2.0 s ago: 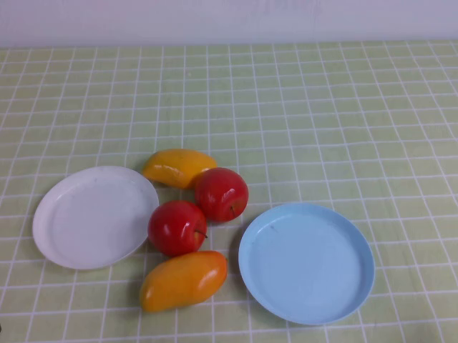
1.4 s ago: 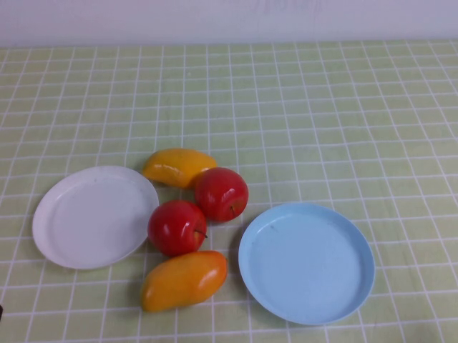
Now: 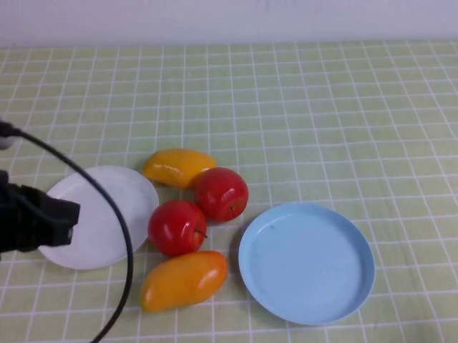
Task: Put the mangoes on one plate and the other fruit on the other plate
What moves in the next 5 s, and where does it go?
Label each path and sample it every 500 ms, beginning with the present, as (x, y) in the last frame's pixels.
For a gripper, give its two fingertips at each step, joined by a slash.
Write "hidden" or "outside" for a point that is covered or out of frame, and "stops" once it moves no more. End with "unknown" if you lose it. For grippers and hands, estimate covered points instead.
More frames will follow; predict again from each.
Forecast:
red apple: (177, 228) (177, 228) (177, 228) (177, 228) (178, 228) (179, 228) (179, 228) (139, 228) (88, 227) (77, 227) (94, 198)
red apple: (221, 194) (221, 194) (221, 194) (221, 194) (221, 194) (222, 194) (223, 193) (219, 195) (214, 197) stops
robot's left gripper: (69, 214)/(69, 214) (151, 213)/(151, 213) (160, 202)/(201, 214) (148, 207)/(192, 215) (155, 211)/(198, 219) (155, 218)/(197, 226) (158, 217)/(195, 224) (136, 164)/(175, 174) (52, 199)/(94, 206) (50, 210)/(95, 221) (79, 186)/(126, 200)

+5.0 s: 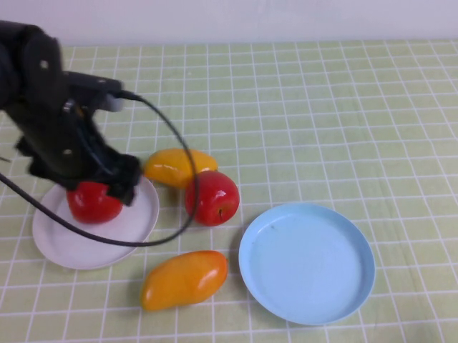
red apple: (94, 198) (93, 180) (91, 173) (90, 174) (88, 175) (84, 177) hidden hidden hidden hidden (79, 179)
red apple: (212, 198) (212, 198) (212, 198) (211, 198) (211, 198) (202, 173) (139, 194) (102, 221) (106, 222) (106, 225) (102, 231)
robot's left gripper: (79, 186)/(126, 200) (177, 169)/(226, 173) (185, 183)/(232, 182) (188, 194)/(234, 191) (188, 191)/(233, 188) (184, 182)/(225, 182) (104, 181)/(150, 189) (75, 202)/(119, 211) (84, 213)/(126, 221) (73, 194)/(124, 203) (99, 166)/(145, 176)

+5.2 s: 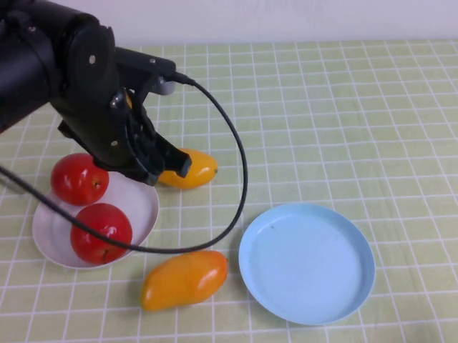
red apple: (101, 234) (121, 222) (113, 228) (108, 231) (113, 228) (116, 226) (111, 229) stops
robot's left gripper: (140, 172)/(151, 176) (89, 200)/(89, 200) (52, 243)/(52, 243) (1, 197)/(1, 197) outside outside stops
robot's right gripper: outside outside outside outside outside outside outside outside outside (457, 269)/(457, 269) (325, 216)/(325, 215)

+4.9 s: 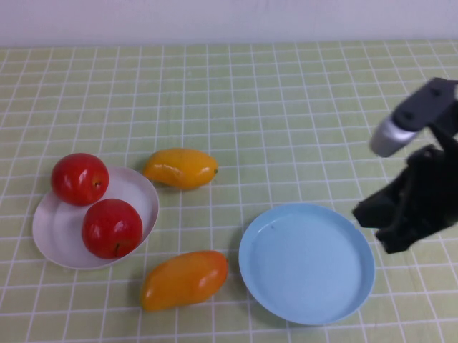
orange mango: (184, 280) (184, 280) (184, 280) (184, 281) (192, 245) (251, 236) (288, 253) (288, 262) stops
robot's right gripper: (363, 216)/(363, 216) (234, 247)/(233, 221) (194, 286)/(181, 234) (192, 308)/(178, 261) (178, 282)/(187, 242) (242, 224)/(283, 209) (264, 259)/(310, 245) (242, 222)/(283, 194) (184, 182)/(191, 137) (188, 187)/(195, 147) (185, 185)/(193, 154)

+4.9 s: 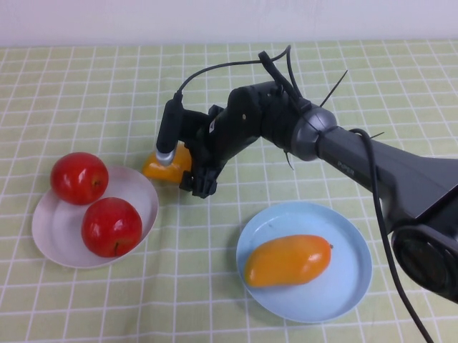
orange mango: (288, 261) (289, 262) (288, 262) (287, 260) (285, 257) (282, 254) (276, 248) (278, 248) (288, 248) (292, 249) (294, 249)
yellow mango: (180, 165) (203, 140) (270, 155) (330, 232) (345, 248) (359, 264) (333, 261) (333, 263) (341, 260) (345, 262) (346, 262)
robot's right gripper: (185, 187)/(193, 151) (192, 155)/(205, 123) (263, 172)/(297, 149) (334, 265)/(372, 240) (343, 259)/(389, 252) (341, 281)/(387, 274) (313, 270)/(361, 266) (323, 255)/(367, 248) (440, 270)/(441, 269) outside outside

